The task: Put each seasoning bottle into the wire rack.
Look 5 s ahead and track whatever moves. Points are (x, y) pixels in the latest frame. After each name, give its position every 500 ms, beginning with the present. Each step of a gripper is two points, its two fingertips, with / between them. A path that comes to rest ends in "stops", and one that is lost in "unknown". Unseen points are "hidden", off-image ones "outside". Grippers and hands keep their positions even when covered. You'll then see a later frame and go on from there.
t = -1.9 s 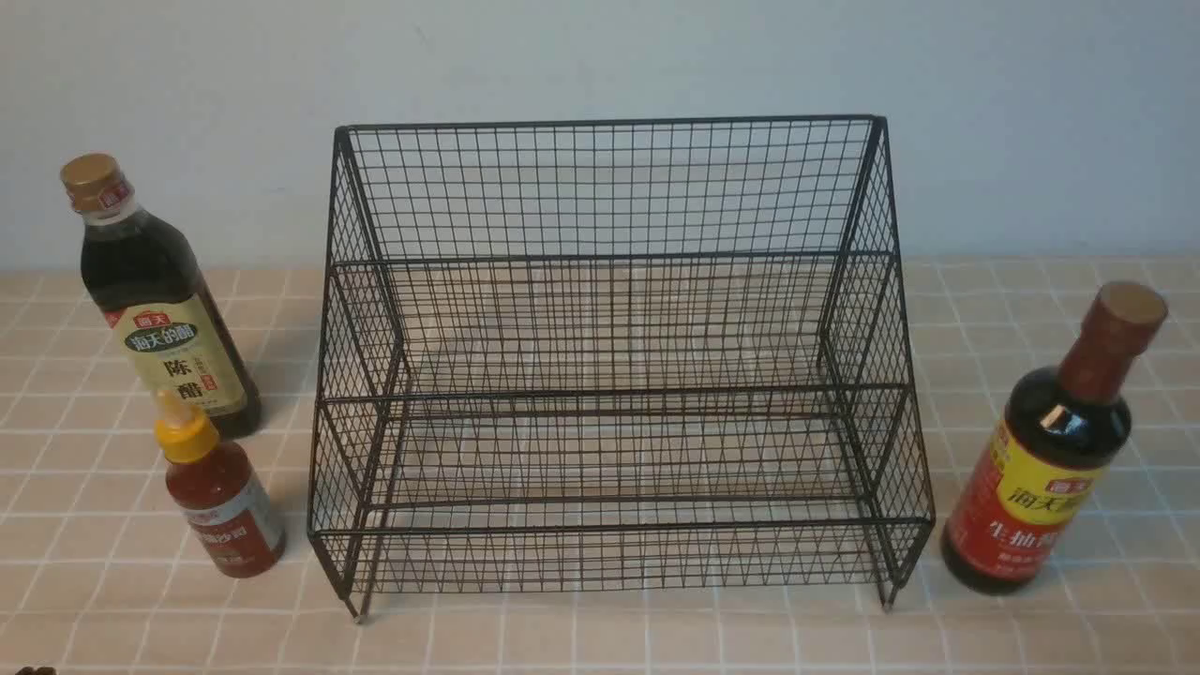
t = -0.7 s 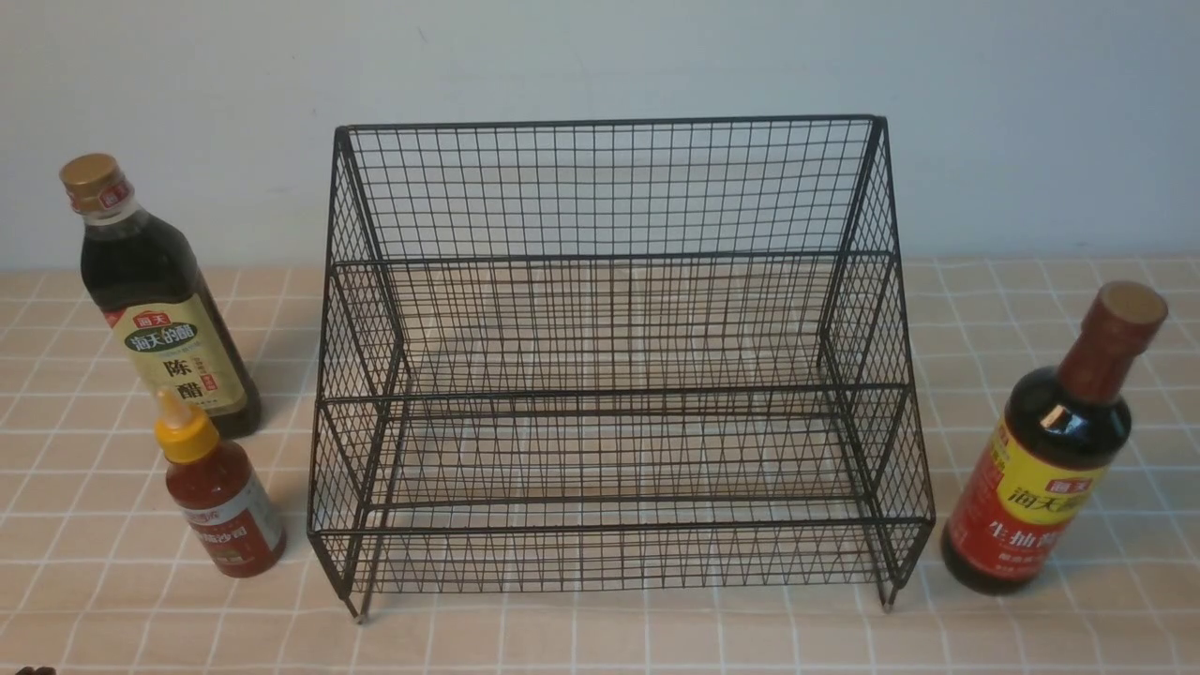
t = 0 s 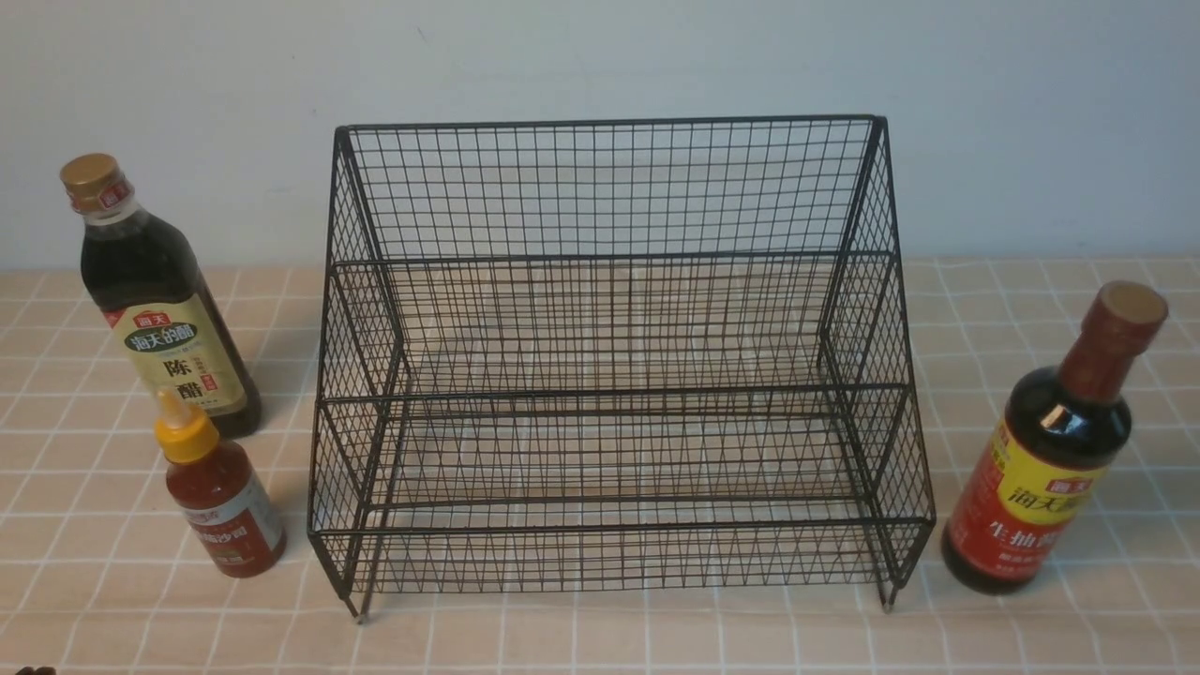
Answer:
soy sauce bottle with red and yellow label: (1048, 452) (1048, 452) (1048, 452) (1058, 457) (1114, 279) (1004, 203) (853, 208) (785, 305) (773, 339) stops
right gripper: outside outside (1059, 305)/(1083, 378) (1048, 331)/(1066, 378) (1128, 109)/(1145, 147) (962, 2)/(995, 29) (796, 39)/(814, 92) (740, 172)/(739, 217) (742, 188)/(762, 234) outside outside

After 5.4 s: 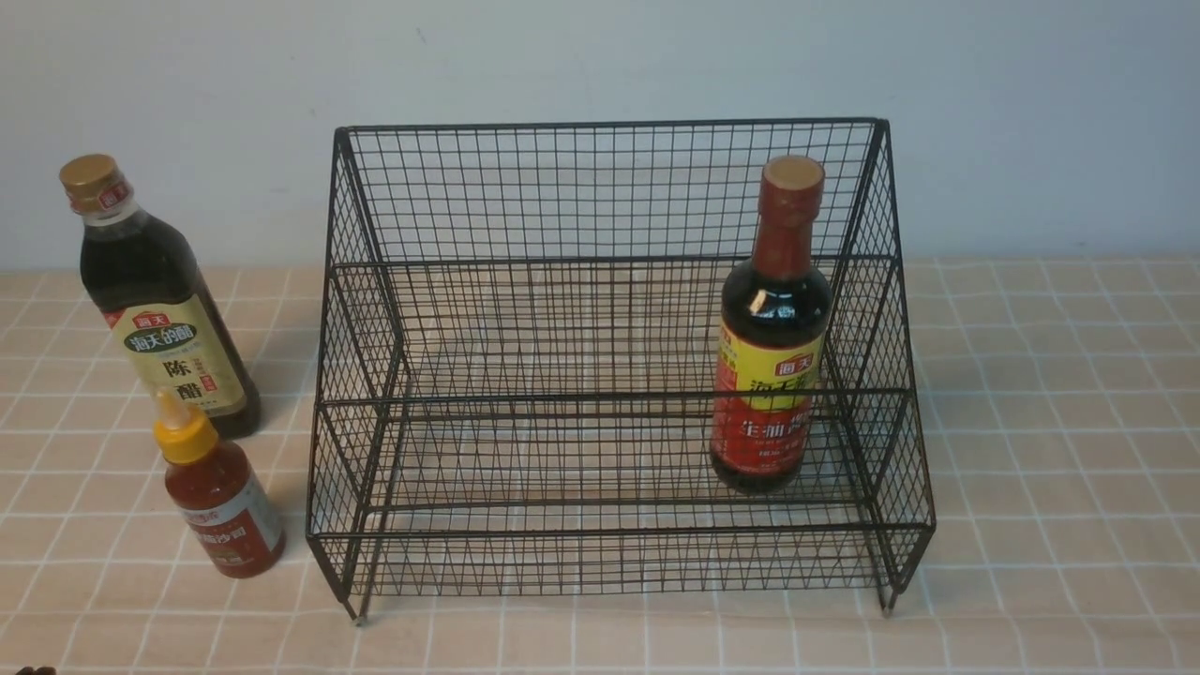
small red sauce bottle with yellow cap: (219, 493) (219, 493) (219, 493) (219, 493) (219, 493) (219, 493) (219, 493) (219, 493) (207, 496) (88, 435) (235, 410)
left gripper: (26, 668)/(45, 669) (26, 668)/(45, 669) (26, 668)/(45, 669) (27, 660)/(48, 662) (28, 653)/(51, 654) outside outside (130, 377)/(218, 379) (142, 395)/(209, 400) (27, 301)/(74, 305) (171, 266)/(242, 284)

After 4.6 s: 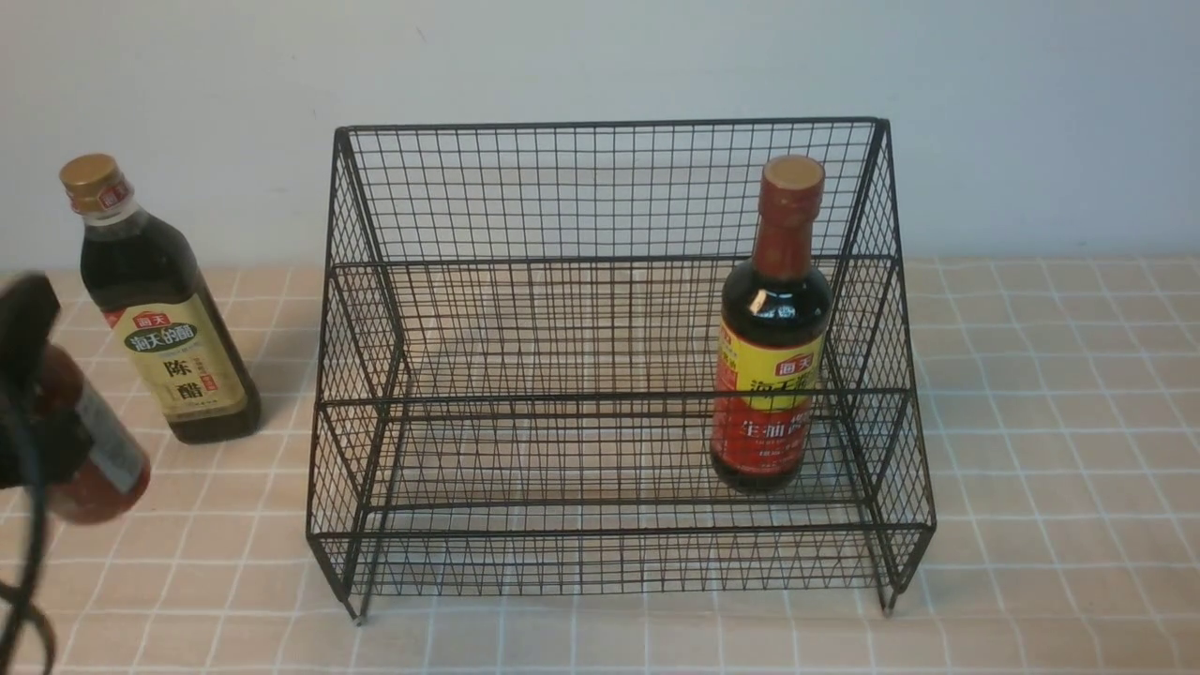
small red sauce bottle with yellow cap: (60, 420) (279, 407) (398, 426) (431, 466) (435, 484) stops
dark vinegar bottle with beige label: (163, 309) (163, 309) (163, 309) (163, 309) (163, 309) (163, 309) (163, 309) (163, 309) (163, 309) (163, 311) (34, 161)
left gripper: (0, 277)/(41, 281) (214, 263)/(292, 285) (368, 298)/(430, 326) (414, 341)/(475, 367) (383, 309)/(457, 336) (188, 187)/(264, 207) outside (43, 86)/(101, 86) (99, 149)/(152, 157) (107, 173)/(154, 184) (0, 0)/(41, 19)

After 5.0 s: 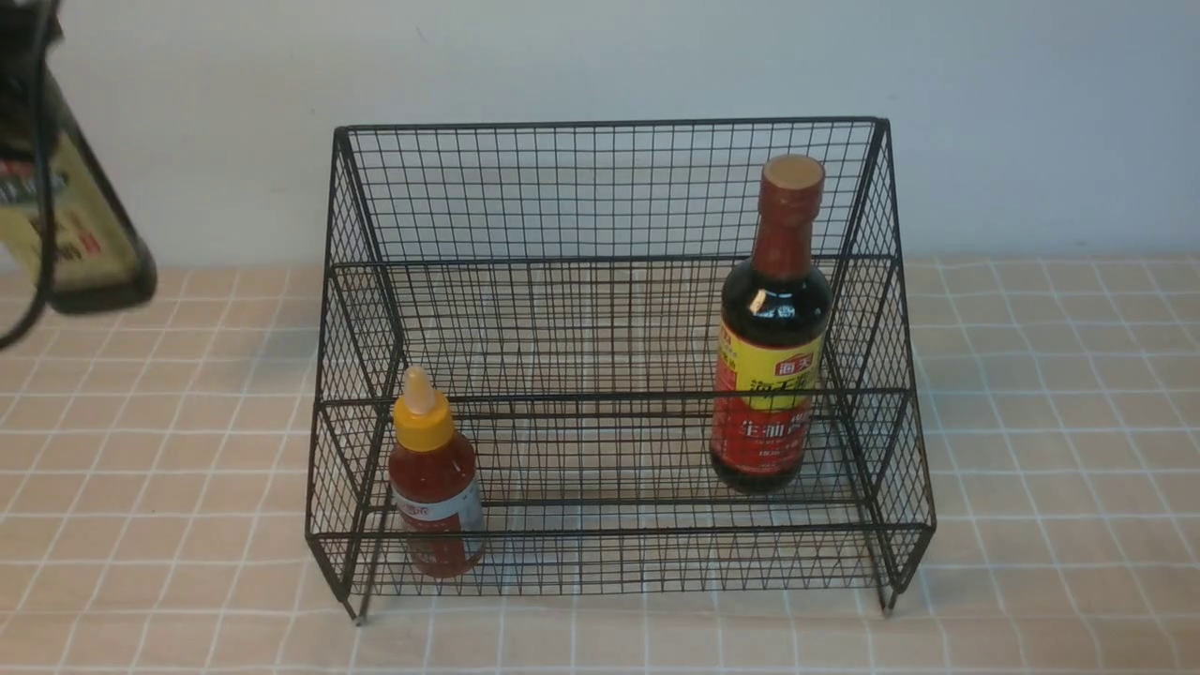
dark vinegar bottle with beige label: (34, 161) (186, 114) (337, 67) (396, 180) (408, 244) (412, 258) stops
left gripper: (0, 0)/(41, 19) outside outside (388, 15)/(420, 53) (402, 85)/(436, 129) (405, 86)/(457, 143) outside outside outside outside (49, 647)/(71, 651)

